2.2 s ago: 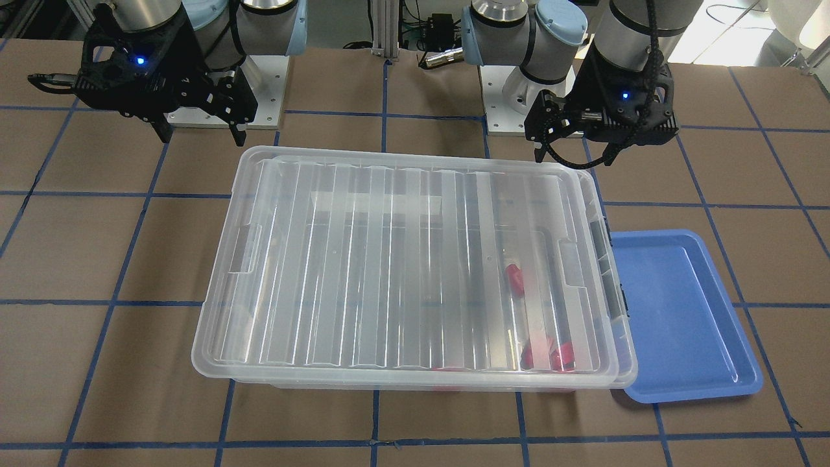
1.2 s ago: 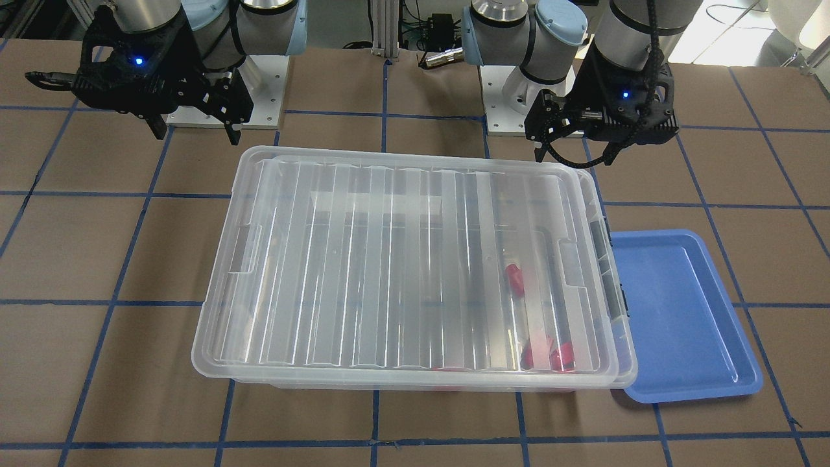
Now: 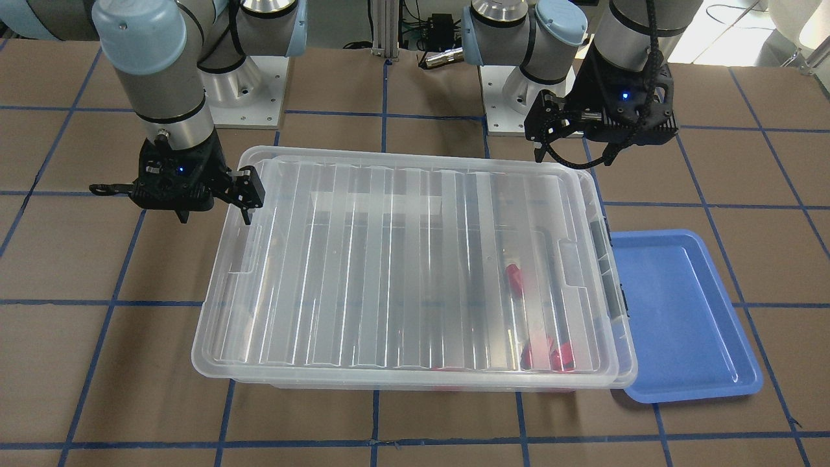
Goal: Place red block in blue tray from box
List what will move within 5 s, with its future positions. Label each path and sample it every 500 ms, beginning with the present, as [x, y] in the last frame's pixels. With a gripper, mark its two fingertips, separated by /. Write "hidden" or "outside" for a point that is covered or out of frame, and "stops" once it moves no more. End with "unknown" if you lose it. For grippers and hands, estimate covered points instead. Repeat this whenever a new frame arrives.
clear plastic box lid: [414, 263] [399, 262] [383, 261] [366, 260] [340, 259] [314, 257] [305, 257] [301, 256] stops
robot's left gripper: [601, 163]/[541, 160] [601, 163]/[541, 160] [601, 163]/[541, 159] [601, 163]/[541, 159] [601, 164]/[540, 161] [601, 165]/[540, 162] [599, 174]/[539, 172] [583, 235]/[526, 233] [568, 254]/[513, 252] [560, 261]/[510, 262] [555, 262]/[507, 265]
robot's right gripper: [245, 223]/[187, 222] [236, 248]/[178, 246] [220, 248]/[160, 247] [180, 244]/[118, 242] [152, 242]/[90, 238] [136, 241]/[73, 236] [120, 239]/[57, 233] [115, 234]/[51, 228] [147, 196]/[78, 197] [213, 161]/[145, 162] [225, 158]/[158, 158]

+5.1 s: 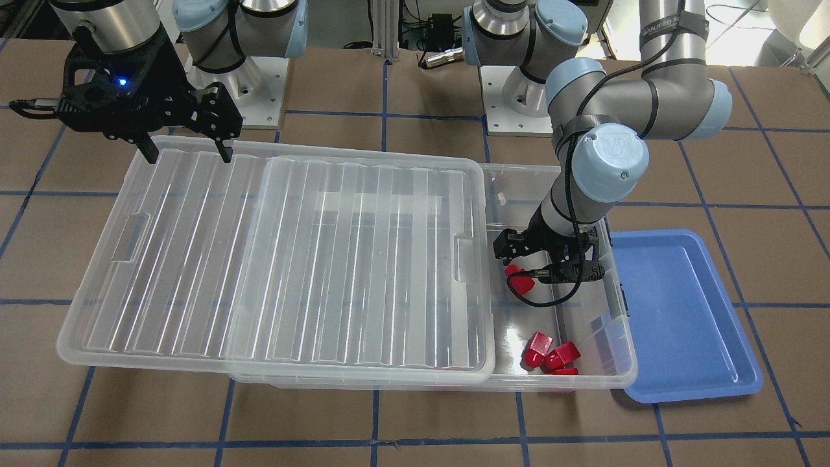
red block: [519, 279] [519, 279] [519, 279] [520, 281] [522, 282] [553, 280] [604, 277] [654, 273] [670, 280] [663, 294] [658, 306]
robot's left gripper: [553, 263]/[506, 265] [545, 269]/[500, 273] [541, 274]/[498, 279] [539, 275]/[500, 288] [530, 280]/[502, 291] [524, 282]/[509, 287] [551, 267]/[534, 272] [633, 258]/[613, 259] [691, 289]/[674, 287] [672, 304]/[654, 303] [689, 300]/[649, 297]
robot's right gripper: [225, 157]/[158, 158] [226, 157]/[159, 158] [226, 157]/[158, 159] [226, 157]/[158, 159] [226, 158]/[159, 159] [226, 158]/[159, 159] [226, 158]/[158, 160] [182, 167]/[113, 164] [71, 190]/[6, 186] [72, 212]/[14, 208] [109, 222]/[50, 221]

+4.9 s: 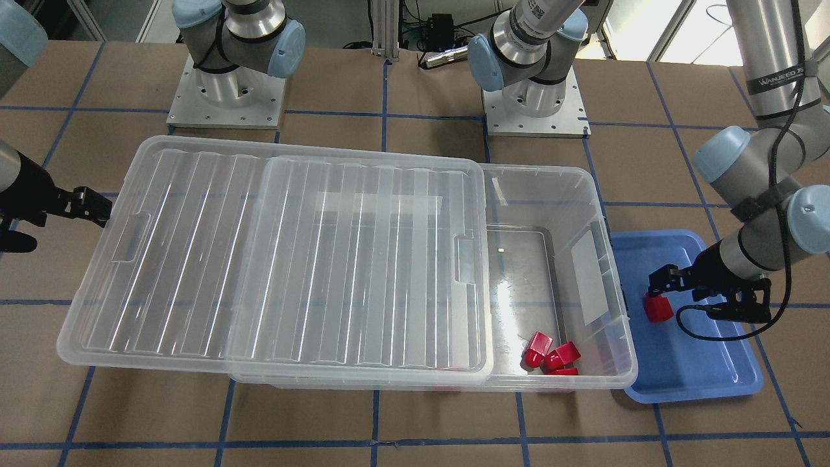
clear plastic box lid: [296, 256] [334, 258] [370, 261] [386, 261] [402, 262] [418, 262] stops
robot's left gripper: [684, 302]/[650, 299] [704, 269]/[654, 264] [669, 220]/[610, 215] [597, 188]/[535, 183] [606, 184]/[546, 181] stops
robot's right gripper: [102, 221]/[43, 220] [151, 229]/[91, 230] [196, 229]/[136, 232] [224, 228]/[165, 233] [211, 227]/[146, 231] [232, 171]/[162, 179] [254, 150]/[186, 159] [255, 148]/[187, 157] stops

